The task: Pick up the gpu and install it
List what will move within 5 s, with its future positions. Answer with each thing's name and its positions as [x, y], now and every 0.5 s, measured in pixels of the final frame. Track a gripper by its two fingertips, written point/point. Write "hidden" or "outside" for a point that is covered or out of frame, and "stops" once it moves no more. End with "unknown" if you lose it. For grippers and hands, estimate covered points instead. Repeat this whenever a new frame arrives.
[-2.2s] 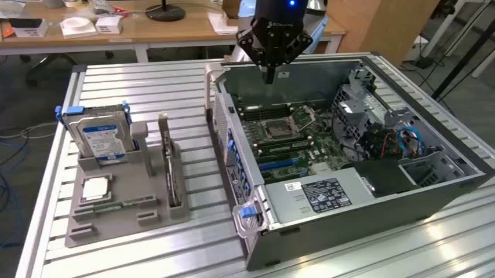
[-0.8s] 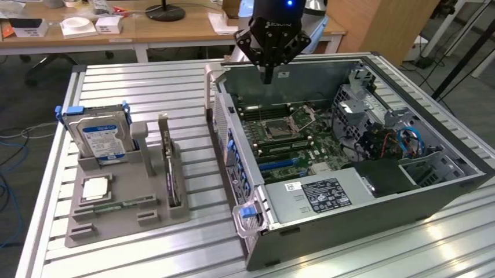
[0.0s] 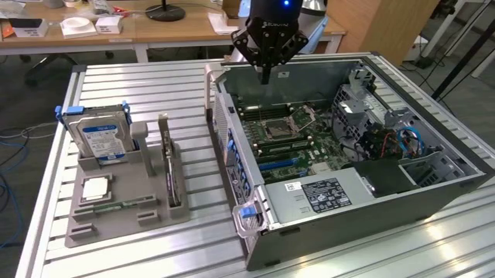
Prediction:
gripper: [264, 82]/[263, 82] [262, 83]/[262, 83] [260, 83]/[260, 83] [258, 83]/[258, 83] [256, 83]/[256, 83] [254, 83]/[254, 83] [252, 83]/[252, 83] [251, 84]/[251, 84] [249, 84]/[249, 84] stops

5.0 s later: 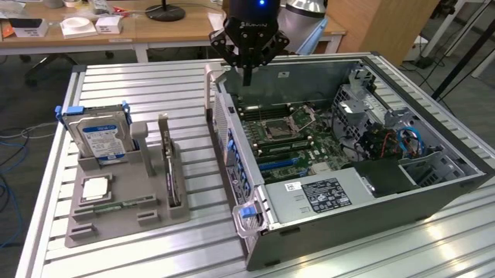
gripper: [246, 84]/[246, 84] [242, 84]/[242, 84] [238, 85]/[238, 85] [235, 85]/[235, 85] [232, 85]/[232, 85] [227, 86]/[227, 86] [224, 86]/[224, 86] [223, 87]/[222, 87] [221, 87]/[221, 87] stops

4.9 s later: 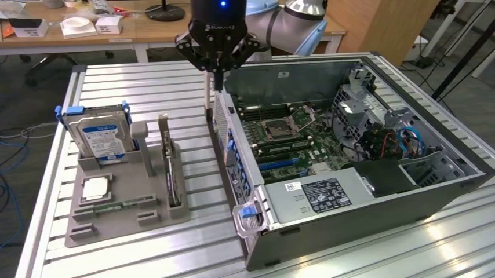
gripper: [219, 88]/[218, 88] [217, 89]/[217, 89] [216, 90]/[216, 90] [215, 90]/[215, 90] [214, 91]/[214, 91] [213, 92]/[212, 92] [212, 93]/[211, 93] [210, 93]/[210, 94] [209, 94]/[208, 94] [207, 95]/[207, 95] [205, 96]/[205, 96]

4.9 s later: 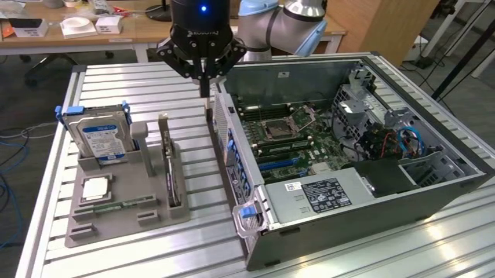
gripper: [205, 95]/[205, 96] [203, 96]/[203, 96] [201, 97]/[200, 97] [198, 97]/[198, 97] [195, 98]/[195, 98] [192, 98]/[192, 98] [189, 99]/[189, 99] [186, 100]/[185, 100] [183, 100]/[183, 100] [180, 101]/[180, 101] [178, 101]/[177, 101]

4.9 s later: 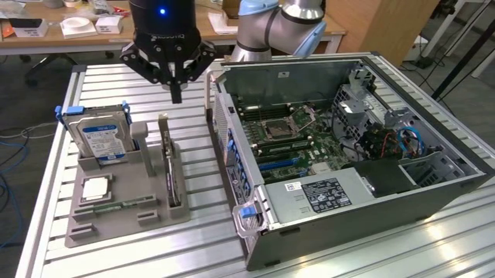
gripper: [178, 101]/[178, 101] [175, 102]/[175, 102] [173, 102]/[172, 102] [170, 103]/[169, 103] [166, 104]/[166, 104] [163, 104]/[163, 104] [163, 105]/[162, 105] [163, 105]/[162, 105] [163, 105]/[162, 105] [168, 104]/[157, 105] [173, 103]/[152, 105]

